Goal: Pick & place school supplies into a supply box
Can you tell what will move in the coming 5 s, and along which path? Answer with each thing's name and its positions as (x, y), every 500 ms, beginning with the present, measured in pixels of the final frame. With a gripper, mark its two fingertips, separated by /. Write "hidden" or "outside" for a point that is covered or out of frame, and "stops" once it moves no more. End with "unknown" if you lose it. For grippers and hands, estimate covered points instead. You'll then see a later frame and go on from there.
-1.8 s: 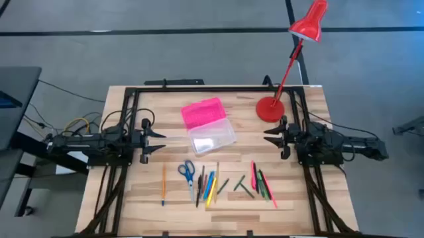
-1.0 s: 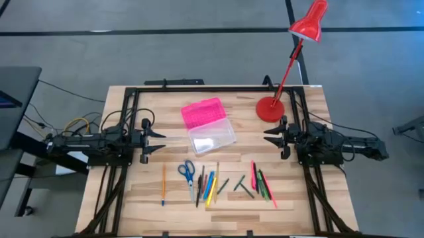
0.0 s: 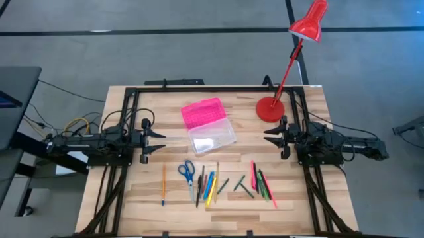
robot's left gripper: (166, 137)/(166, 145) (166, 135)/(167, 142) (166, 140)/(165, 148) (166, 140)/(165, 148) (168, 147)/(166, 153) (161, 143)/(158, 152) (161, 125)/(160, 135) (185, 134)/(186, 142) (176, 167)/(178, 174) (162, 182)/(168, 187) (161, 180)/(166, 184)
robot's right gripper: (263, 137)/(263, 133) (263, 138)/(263, 133) (263, 138)/(263, 133) (264, 137)/(263, 133) (263, 135)/(263, 131) (271, 132)/(270, 127) (282, 128)/(281, 122) (257, 133)/(257, 127) (241, 150)/(240, 144) (235, 151)/(234, 145) (234, 152)/(234, 146)

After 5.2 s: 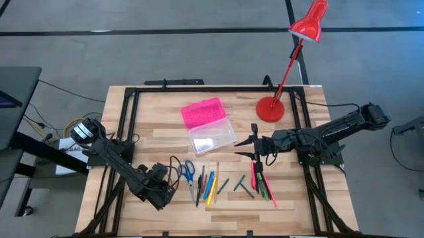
robot's left gripper: (158, 178)/(163, 183) (159, 180)/(165, 184) (156, 186)/(162, 189) (156, 186)/(162, 190) (160, 189)/(161, 190) (157, 186)/(158, 187) (150, 176)/(150, 177) (159, 163)/(160, 163) (197, 140)/(198, 140) (211, 134)/(211, 134) (204, 136)/(204, 137)

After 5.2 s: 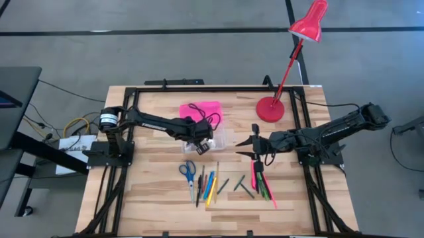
green crayon: (239, 183) (239, 183) (239, 183) (239, 183) (238, 183) (237, 183) (236, 179) (236, 173) (240, 167) hidden (211, 138)
robot's left gripper: (200, 136)/(200, 137) (200, 135)/(202, 140) (202, 140)/(203, 145) (188, 152)/(189, 158) (185, 157)/(187, 162) (185, 157)/(187, 162) (185, 157)/(187, 162) (184, 158)/(186, 164) (183, 159)/(185, 165) (178, 159)/(180, 164) (170, 156)/(173, 161)
robot's right gripper: (236, 152)/(235, 146) (237, 151)/(236, 145) (244, 167)/(243, 162) (242, 177)/(241, 172) (243, 180)/(241, 175) (242, 181)/(240, 176) (241, 177)/(241, 176) (241, 170)/(241, 170) (245, 163)/(245, 163) (237, 157)/(237, 157) (215, 138)/(215, 138)

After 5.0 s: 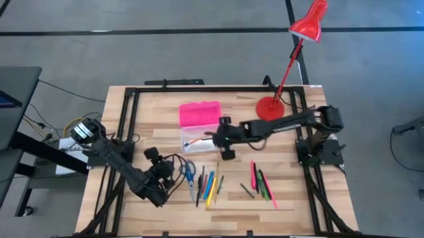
robot's left gripper: (170, 156)/(173, 161) (169, 159)/(171, 164) (169, 160)/(171, 165) (181, 168)/(182, 174) (186, 165)/(186, 170) (185, 167)/(184, 173) (187, 167)/(184, 172) (189, 167)/(186, 171) (190, 166)/(186, 170) (192, 167)/(188, 170) (187, 168)/(184, 172)
robot's right gripper: (215, 138)/(215, 138) (212, 134)/(212, 134) (213, 135)/(213, 130) (212, 148)/(211, 143) (221, 160)/(219, 155) (225, 167)/(223, 162) (232, 168)/(231, 163) (236, 176)/(236, 171) (241, 179)/(242, 174) (242, 180)/(243, 175) (240, 175)/(241, 169)

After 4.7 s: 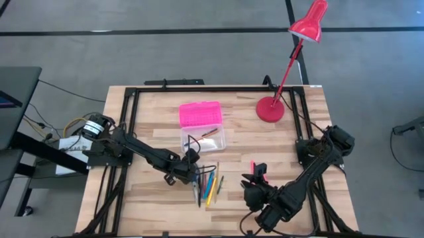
blue-handled scissors: (193, 179) (188, 180) hidden hidden hidden hidden (180, 189) (181, 187) (181, 186) (179, 185) (174, 183)
robot's left gripper: (191, 167)/(187, 171) (185, 170)/(182, 174) (175, 174)/(173, 178) (174, 177)/(171, 181) (177, 174)/(173, 180) (177, 173)/(173, 180) (177, 174)/(172, 181) (174, 176)/(172, 181) (170, 175)/(168, 179) (168, 175)/(167, 178) (161, 172)/(160, 175)

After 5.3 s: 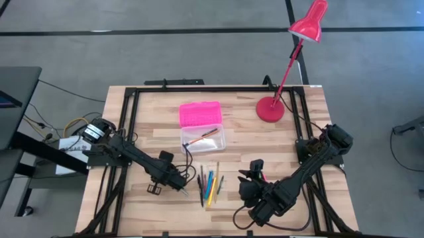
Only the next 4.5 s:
blue-handled scissors: (171, 181) (169, 177) (194, 152) (197, 139) (197, 139) (198, 138) stops
robot's left gripper: (160, 172)/(159, 175) (165, 169)/(164, 173) (186, 151)/(187, 154) (190, 143)/(192, 146) (188, 140)/(190, 142) (187, 137)/(190, 142) (189, 133)/(190, 139) (187, 135)/(189, 141) (187, 140)/(189, 147) (187, 140)/(190, 147)
robot's right gripper: (239, 176)/(239, 171) (239, 176)/(240, 170) (239, 175)/(240, 170) (242, 175)/(242, 169) (243, 173)/(244, 168) (243, 173)/(244, 168) (252, 165)/(254, 161) (264, 177)/(268, 173) (272, 195)/(275, 191) (273, 202)/(276, 198)

